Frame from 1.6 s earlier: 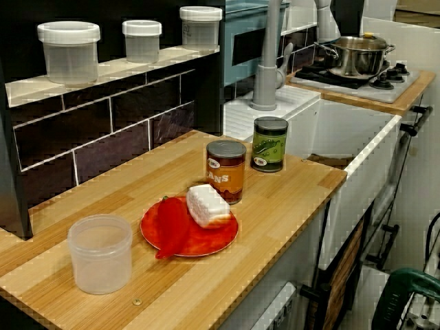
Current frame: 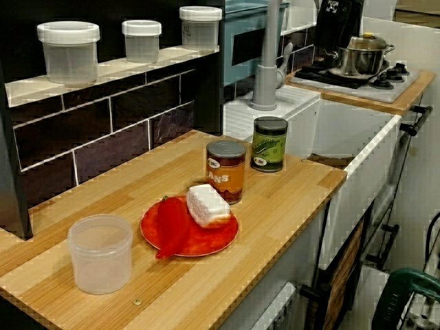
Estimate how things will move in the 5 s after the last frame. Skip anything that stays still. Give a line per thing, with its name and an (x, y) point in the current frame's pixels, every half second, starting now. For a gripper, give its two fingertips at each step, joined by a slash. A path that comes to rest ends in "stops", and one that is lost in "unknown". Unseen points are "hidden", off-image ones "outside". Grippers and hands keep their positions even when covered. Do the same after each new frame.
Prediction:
green can: (269, 144) (269, 144) (269, 144) (269, 144) (269, 144) (269, 144) (269, 144) (269, 144) (269, 144) (268, 144) (250, 145)
black robot gripper: (323, 67)/(326, 65) (325, 86)/(328, 83) (328, 105)/(331, 101) (328, 114)/(332, 110) (328, 117)/(332, 113) (328, 120)/(331, 116) (330, 152)/(330, 144) (323, 164)/(323, 155) (309, 156)/(311, 150) (297, 150)/(299, 146) (274, 148)/(277, 144)

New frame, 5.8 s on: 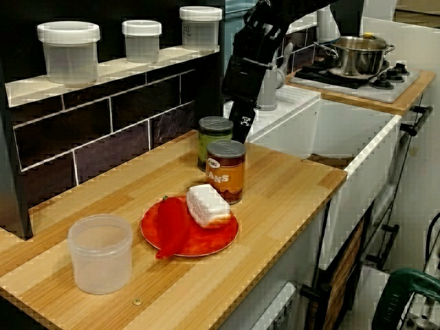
green can: (215, 145) (211, 147) (207, 148) (202, 150) (201, 150) (201, 150) (201, 150) (194, 148) (190, 146) stops
orange beans can: (225, 172) (225, 172) (225, 172) (225, 172) (218, 171) (208, 170) (199, 169) (182, 170) (172, 171) (171, 172) (158, 174)
black robot gripper: (234, 145)/(238, 141) (240, 148)/(243, 144) (245, 151)/(248, 147) (251, 153)/(253, 149) (245, 159)/(247, 155) (236, 165)/(238, 160) (227, 172)/(229, 166) (208, 166)/(210, 161) (198, 164)/(201, 159) (201, 169)/(204, 164) (190, 168)/(193, 163)

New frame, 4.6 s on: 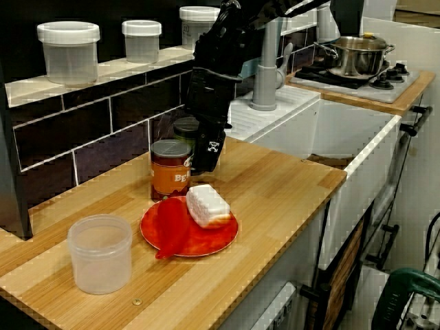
orange beans can: (170, 172) (155, 174) (140, 177) (128, 179) stops
black robot gripper: (202, 171)/(204, 165) (187, 168)/(190, 162) (172, 165)/(175, 160) (163, 163)/(168, 158) (183, 167)/(187, 161) (186, 172)/(197, 163) (180, 177)/(200, 165) (173, 182)/(204, 167) (175, 184)/(210, 170) (179, 185)/(216, 173) (185, 194)/(221, 182)

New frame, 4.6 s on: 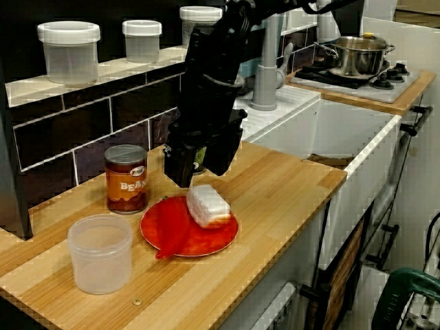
white bread piece: (208, 206) (208, 206) (208, 206) (208, 206) (210, 206) (213, 205) (205, 201) (210, 186) (215, 172) (226, 162) (243, 155)
red plate: (189, 226) (189, 226) (189, 226) (189, 226) (188, 225) (187, 223) (180, 228) stops
black robot gripper: (180, 186)/(217, 174) (186, 196)/(222, 184) (191, 204)/(225, 192) (194, 208)/(227, 196) (195, 214)/(227, 201) (195, 220)/(226, 207) (186, 217)/(215, 203) (192, 202)/(220, 187) (198, 187)/(226, 171) (212, 177)/(237, 160) (231, 169)/(254, 153)

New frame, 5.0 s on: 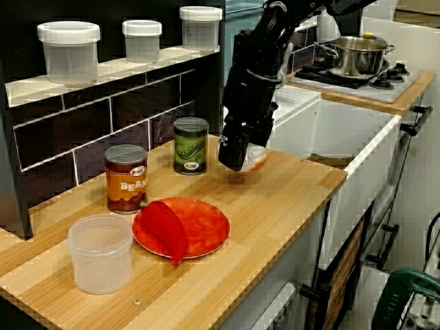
white bread piece: (243, 155) (245, 158) (247, 161) (250, 164) stops
black robot gripper: (231, 169)/(254, 153) (232, 172)/(255, 155) (233, 174)/(256, 157) (234, 177)/(258, 160) (221, 176)/(245, 158) (203, 174)/(229, 156) (186, 171)/(213, 154) (171, 180)/(201, 163) (158, 197)/(192, 179) (145, 213)/(182, 196) (143, 225)/(180, 207)

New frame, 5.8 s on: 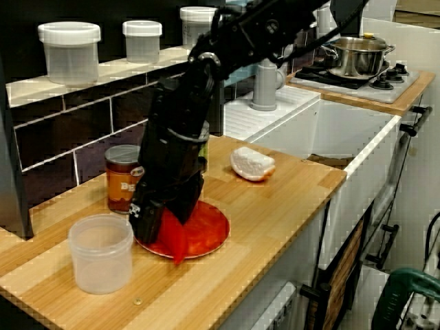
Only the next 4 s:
red chili pepper: (168, 230) (178, 211) (188, 192) (197, 174) (213, 175) (226, 181) (225, 188) (224, 195) (224, 197)
black robot gripper: (144, 241)/(179, 222) (155, 223)/(187, 205) (167, 204)/(196, 187) (178, 185)/(204, 170) (195, 186)/(219, 170) (209, 191)/(232, 175) (208, 194)/(231, 177) (206, 196)/(230, 180) (205, 178)/(229, 162)

